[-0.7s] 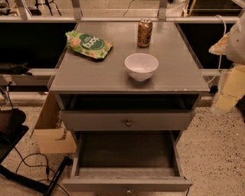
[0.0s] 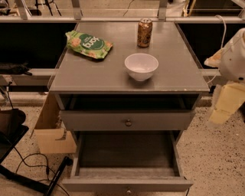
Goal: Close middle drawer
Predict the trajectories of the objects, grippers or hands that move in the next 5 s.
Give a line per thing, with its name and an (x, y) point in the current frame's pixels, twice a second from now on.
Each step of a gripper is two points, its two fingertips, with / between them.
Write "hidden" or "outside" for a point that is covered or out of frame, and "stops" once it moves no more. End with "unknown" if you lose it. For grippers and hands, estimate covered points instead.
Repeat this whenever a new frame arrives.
gray wooden drawer with knob: (127, 163) (127, 163) (127, 163) (127, 163) (127, 163) (127, 163) (127, 163) (127, 163) (127, 163) (127, 161) (127, 155)
robot gripper: (204, 63)/(212, 124) (196, 97)/(199, 151) (187, 131)/(187, 178) (177, 160)/(176, 194) (173, 168)/(171, 194) (170, 178)/(169, 194) outside outside outside (134, 194)/(134, 194) (133, 190)/(134, 192)

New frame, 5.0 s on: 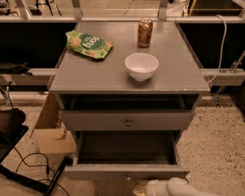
gray wooden drawer with knob: (127, 155) (127, 151) (127, 147) (127, 144) (127, 144) (127, 143) (127, 143) (127, 140) stops
robot gripper: (133, 190)/(134, 192) (133, 181)/(133, 184) (132, 168)/(132, 170) (131, 163)/(132, 165) (131, 161)/(132, 163) (132, 159)/(131, 165) (134, 155)/(129, 173) (138, 150)/(129, 180) (139, 153)/(132, 175) (141, 160)/(138, 169) (150, 159)/(149, 162)

